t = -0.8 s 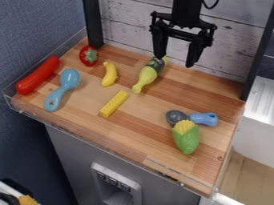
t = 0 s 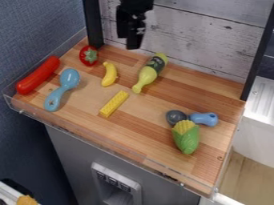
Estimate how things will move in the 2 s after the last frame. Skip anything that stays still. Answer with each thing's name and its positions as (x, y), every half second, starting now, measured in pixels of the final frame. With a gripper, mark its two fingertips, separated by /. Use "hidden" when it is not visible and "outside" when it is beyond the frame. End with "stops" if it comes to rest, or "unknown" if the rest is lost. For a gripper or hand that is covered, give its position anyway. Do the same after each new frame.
black robot gripper: (122, 37)/(133, 48) (106, 43)/(118, 54) (90, 49)/(102, 60) (84, 54)/(95, 66) (86, 59)/(94, 71)

